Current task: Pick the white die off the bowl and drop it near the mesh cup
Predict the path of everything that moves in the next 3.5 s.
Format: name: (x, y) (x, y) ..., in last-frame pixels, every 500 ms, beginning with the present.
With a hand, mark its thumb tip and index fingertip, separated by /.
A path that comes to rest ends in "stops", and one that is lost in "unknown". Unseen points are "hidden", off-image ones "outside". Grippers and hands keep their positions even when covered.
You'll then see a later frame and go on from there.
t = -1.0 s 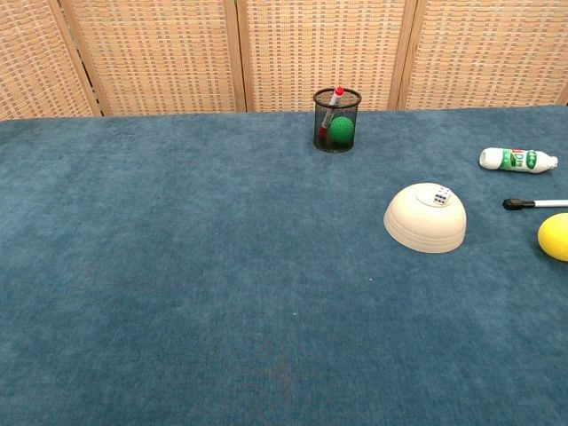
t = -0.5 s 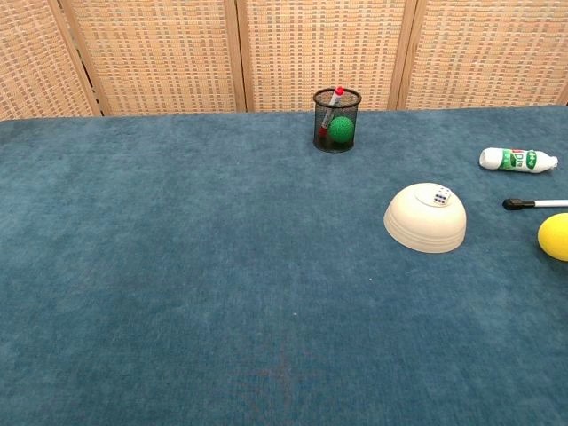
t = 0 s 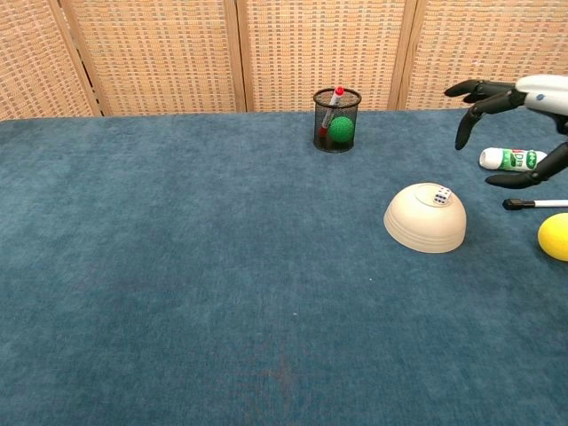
white die: (442, 196) (442, 196) (442, 196) (442, 196) (442, 196) (431, 162) (380, 95) (316, 175)
robot hand: (486, 180)/(458, 148) (456, 197)/(437, 172) (450, 198)/(432, 179) (448, 201)/(432, 185) (447, 203)/(436, 189) (434, 170)/(426, 156) (400, 75)/(388, 55) (400, 45)/(373, 0)

